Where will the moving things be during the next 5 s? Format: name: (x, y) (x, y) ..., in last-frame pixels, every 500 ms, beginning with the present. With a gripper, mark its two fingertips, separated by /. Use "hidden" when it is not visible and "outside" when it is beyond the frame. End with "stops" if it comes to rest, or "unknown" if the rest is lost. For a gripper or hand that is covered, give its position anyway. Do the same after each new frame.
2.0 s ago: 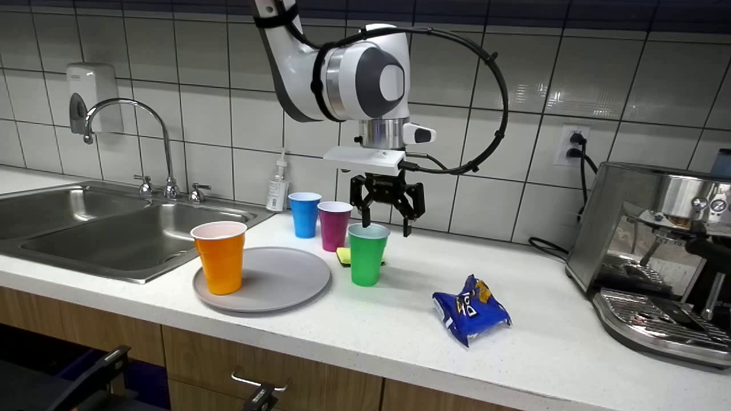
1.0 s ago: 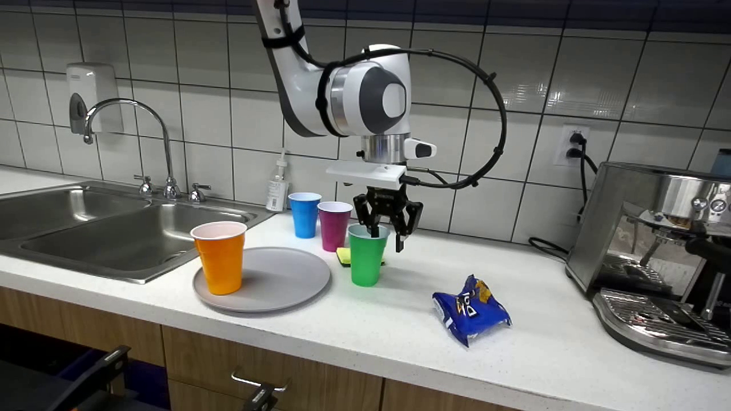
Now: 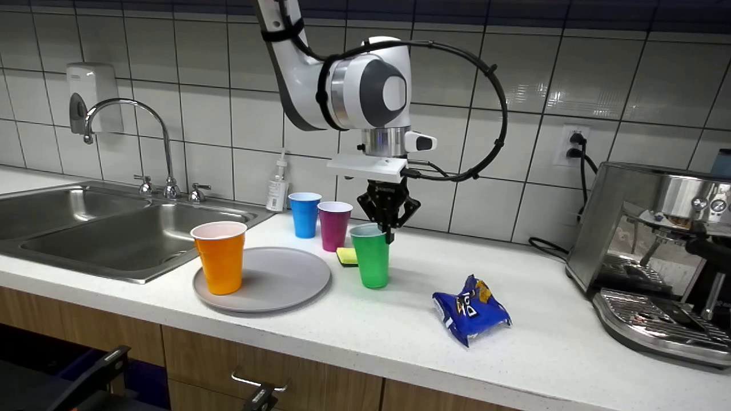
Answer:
green plastic cup: (371, 255) (368, 244) (350, 239) (316, 241) (291, 247) (277, 252) (271, 257) (271, 262) stops
gripper: (390, 243)/(387, 243) (389, 232)/(386, 232) (373, 225)/(370, 225) (339, 229)/(337, 228) (312, 234)/(309, 233) (298, 239)/(295, 239) (293, 244)/(290, 243) (295, 249)/(292, 249) (293, 250)/(291, 249) (304, 253)/(281, 245) (319, 244)/(278, 230)

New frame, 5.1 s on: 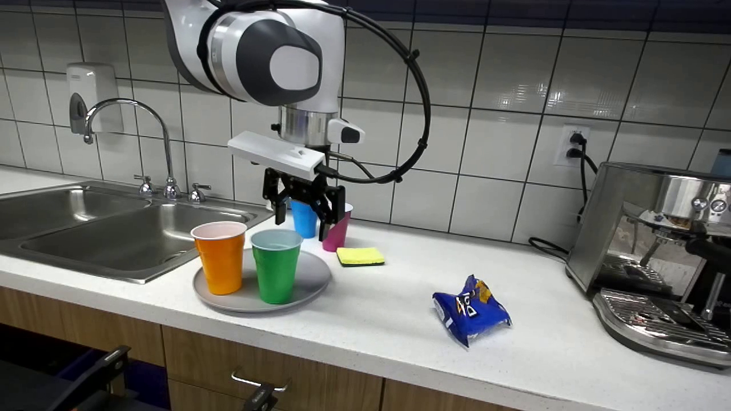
gripper: (322, 239)/(281, 225) (337, 218)/(297, 206) (347, 212)/(308, 200) (347, 213)/(309, 201) (347, 221)/(311, 209) (343, 225)/(313, 212) (347, 225)/(321, 212) (349, 224)/(326, 213) (352, 219)/(330, 208) (354, 221)/(334, 211) (355, 227)/(336, 218)

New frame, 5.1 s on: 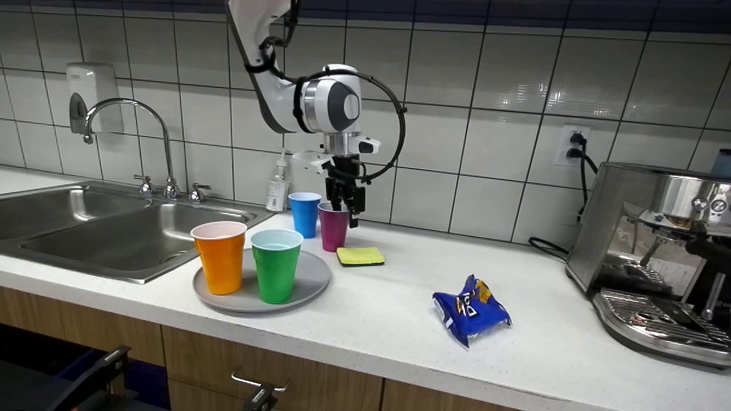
purple plastic cup: (333, 226) (335, 226) (337, 226) (338, 225) (339, 220) (335, 217) (325, 220) (312, 225) (304, 231) (302, 237) (300, 241)
gripper: (354, 227)/(337, 219) (350, 227)/(344, 224) (348, 223)/(347, 223) (349, 221)/(348, 220) (351, 215)/(350, 214) (348, 211)/(346, 210) (338, 215)/(336, 214) (327, 219)/(325, 219) (319, 225)/(317, 224) (316, 232)/(314, 232) (317, 233)/(315, 232)

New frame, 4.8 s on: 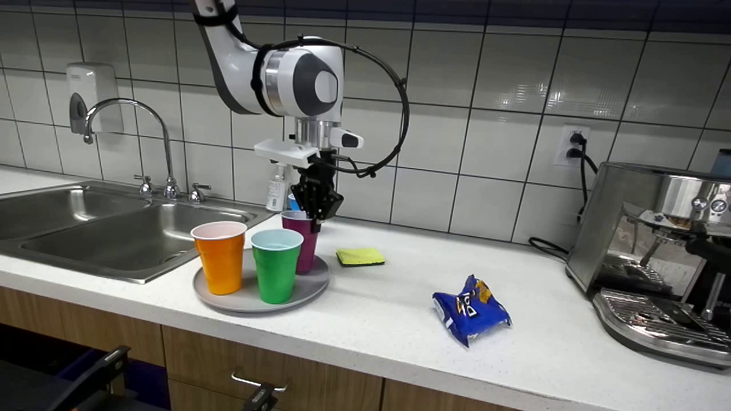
gripper: (316, 233)/(314, 233) (317, 233)/(315, 232) (317, 233)/(316, 233) (323, 235)/(313, 232) (334, 233)/(305, 225) (340, 224)/(306, 215) (336, 213)/(302, 206) (336, 213)/(302, 205) (331, 211)/(298, 203) (322, 204)/(289, 197) (312, 200)/(281, 194)

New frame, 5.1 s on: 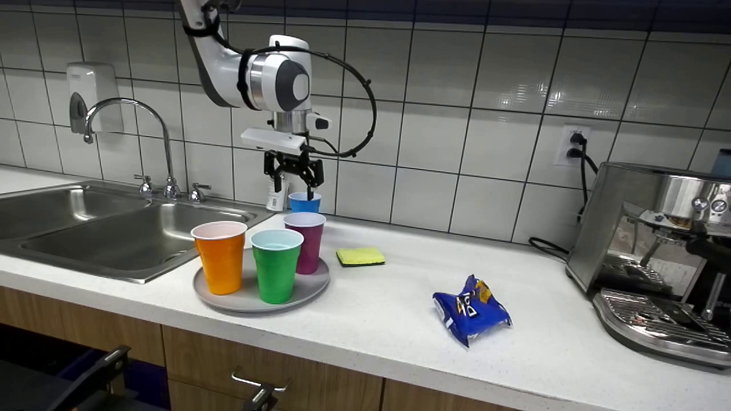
blue plastic cup: (305, 215) (305, 215) (305, 215) (305, 215) (305, 215) (305, 214) (304, 212) (299, 205) (290, 197) (283, 198) (273, 203)
gripper: (310, 199)/(279, 193) (306, 198)/(277, 192) (307, 194)/(279, 188) (304, 197)/(276, 192) (301, 205)/(279, 201) (294, 204)/(289, 203) (298, 199)/(296, 198) (292, 190)/(291, 190) (281, 183)/(279, 183) (272, 183)/(270, 183) (260, 188)/(258, 188)

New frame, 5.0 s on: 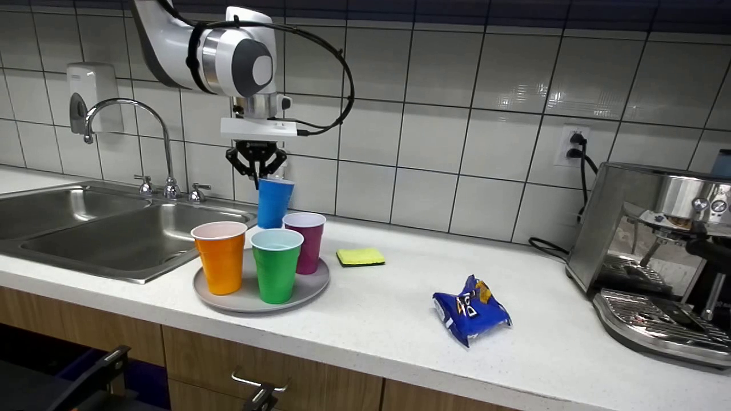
blue plastic cup: (273, 203) (267, 211) (265, 220) (265, 225) (265, 229) (264, 232) stops
gripper: (260, 188)/(258, 188) (252, 195)/(251, 196) (249, 204)/(247, 204) (248, 212)/(246, 212) (247, 215)/(245, 215) (247, 217)/(245, 218) (244, 219)/(242, 219) (243, 219)/(241, 220) (245, 221)/(242, 222) (254, 217)/(228, 224) (257, 210)/(216, 220)

